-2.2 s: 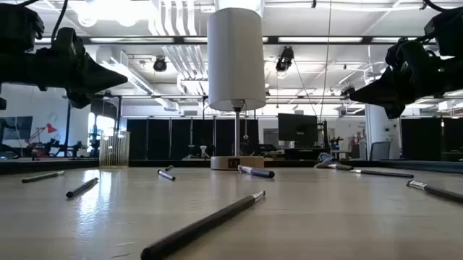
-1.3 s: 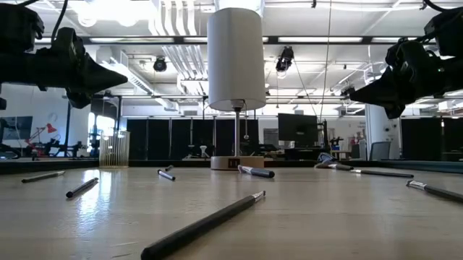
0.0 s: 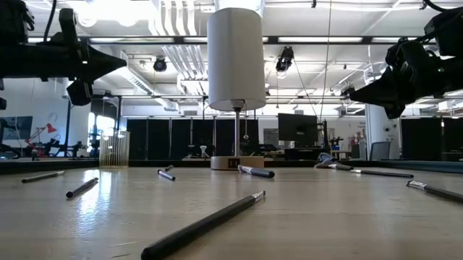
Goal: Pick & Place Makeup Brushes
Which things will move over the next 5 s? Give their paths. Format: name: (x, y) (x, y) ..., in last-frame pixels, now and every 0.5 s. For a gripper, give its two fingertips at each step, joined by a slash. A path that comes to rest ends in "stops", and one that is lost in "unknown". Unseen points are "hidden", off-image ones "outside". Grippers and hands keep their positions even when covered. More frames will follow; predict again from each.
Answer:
thin black makeup brush: (43, 176) (43, 176) (43, 176) (43, 176) (43, 176) (43, 176) (43, 176) (44, 176) (45, 176) (86, 152) (154, 113)
robot's left gripper: (128, 73)/(128, 73) (126, 68)/(126, 68) (140, 90)/(140, 90) (118, 111)/(118, 111) (74, 145)/(74, 145) (53, 157)/(70, 156) (54, 170)/(69, 170) (50, 174)/(64, 175) (57, 178)/(58, 178) (92, 152)/(92, 152) (165, 100)/(165, 100)
robot's right gripper: (350, 99)/(350, 99) (350, 99)/(350, 99) (350, 98)/(350, 98) (350, 98)/(350, 98) (349, 96)/(349, 96) (349, 97)/(349, 97) (349, 97)/(349, 97) (349, 97)/(349, 97) (349, 97)/(349, 97) (349, 97)/(349, 97) (347, 80)/(347, 80)

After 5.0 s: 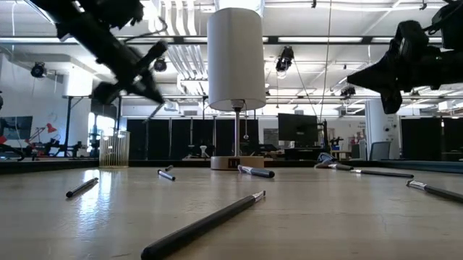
thin black makeup brush: (154, 113) (201, 60) (224, 34) (238, 18) (243, 14) (245, 13) (246, 11) (218, 21) (172, 62) (135, 108) (126, 118)
robot's left gripper: (165, 100)/(165, 100) (201, 46)/(201, 46) (223, 16)/(223, 16) (237, 0)/(237, 0) (236, 0)/outside (235, 7)/outside (246, 3)/outside (227, 6)/(227, 5) (176, 52)/(176, 51) (131, 92)/(132, 92) (129, 99)/(130, 99)
robot's right gripper: (347, 80)/(347, 80) (342, 56)/(342, 56) (287, 39)/(287, 47) (242, 18)/(243, 35) (236, 20)/(236, 23) (239, 13)/(239, 14) (239, 12)/(239, 13) (240, 11)/(240, 19) (244, 15)/(244, 16) stops

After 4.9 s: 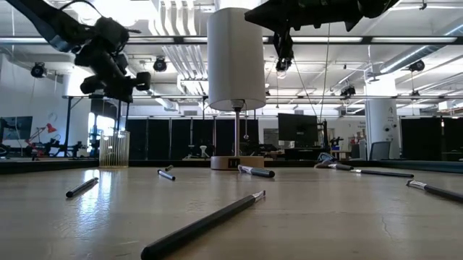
thin black makeup brush: (127, 116) (123, 129) (116, 141) (112, 148) stops
long black makeup brush: (382, 173) (382, 173) (382, 173) (382, 173) (382, 173) (382, 173) (382, 173) (382, 173) (383, 168) (357, 126) (306, 29)
robot's left gripper: (130, 100)/(131, 100) (124, 113)/(125, 113) (119, 124)/(121, 124) (120, 122)/(124, 122) (146, 86)/(146, 86) (172, 74)/(172, 74) (168, 81)/(168, 81) (168, 81)/(168, 81) (167, 86)/(167, 86) (174, 73)/(176, 66) (202, 21)/(203, 11)
robot's right gripper: (244, 17)/(244, 17) (251, 17)/(251, 17) (255, 19)/(255, 19) (255, 19)/(255, 19) (286, 32)/(286, 32) (327, 101)/(327, 101) (351, 145)/(357, 148) (352, 174)/(360, 175) (352, 171)/(352, 171) (331, 125)/(331, 125) (293, 8)/(293, 9)

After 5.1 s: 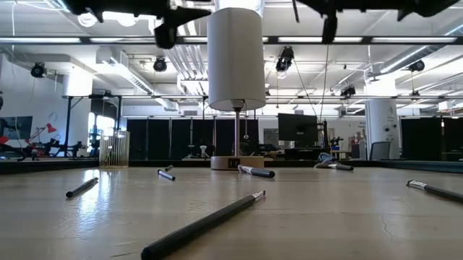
long black makeup brush: (294, 7) hidden hidden hidden (192, 32) (173, 57) (140, 99) (123, 127) (118, 142) (114, 148) (114, 149)
robot's left gripper: (210, 12)/(211, 2) outside outside outside (220, 1)/(220, 1) (172, 69)/(173, 69) (130, 97)/(130, 96) (124, 113)/(125, 113) (121, 127)/(122, 127) (119, 130)/(123, 131) (136, 104)/(137, 104)

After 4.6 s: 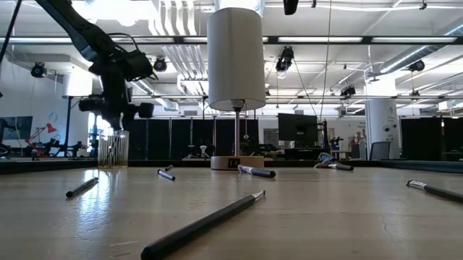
slim black makeup brush: (82, 187) (82, 187) (82, 187) (82, 187) (82, 187) (85, 179) (101, 138) (116, 97) (118, 98) (120, 100) (117, 121)
robot's left gripper: (120, 131)/(124, 131) (142, 99)/(142, 99) (152, 115)/(152, 115) (126, 134)/(126, 134) (92, 160)/(104, 159) (92, 180)/(104, 178) (93, 173)/(93, 173) (124, 93)/(124, 93) (142, 49)/(142, 49) (128, 81)/(128, 81) (119, 108)/(119, 108)
robot's right gripper: outside outside (305, 19)/(305, 19) (308, 15)/(308, 15) (309, 19)/(309, 19) (309, 19)/(309, 19) (309, 19)/(309, 19) (310, 19)/(310, 19) (303, 8)/(303, 8) stops

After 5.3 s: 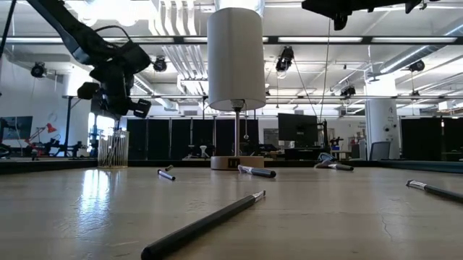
slim black makeup brush: (115, 136) (113, 146) (113, 149) stops
black makeup brush with silver ferrule: (436, 191) (436, 191) (436, 191) (436, 191) (436, 191) (436, 191) (436, 191) (429, 185) (393, 150) (334, 88) (275, 27)
robot's left gripper: (118, 117)/(119, 117) (122, 109)/(125, 109) (170, 77)/(170, 77) (166, 76)/(166, 76) (164, 82)/(164, 82) (163, 87)/(163, 87) (162, 88)/(162, 88) (161, 89)/(161, 89) (163, 82)/(163, 82) (176, 42)/(176, 36) outside
robot's right gripper: (301, 6)/(301, 6) (302, 12)/(302, 12) (303, 47)/(303, 47) (322, 63)/(322, 63) (412, 117)/(413, 117) (400, 160)/(421, 164) (403, 190)/(419, 192) (392, 188)/(394, 189) (327, 123)/(327, 123) (267, 3)/(267, 3) outside

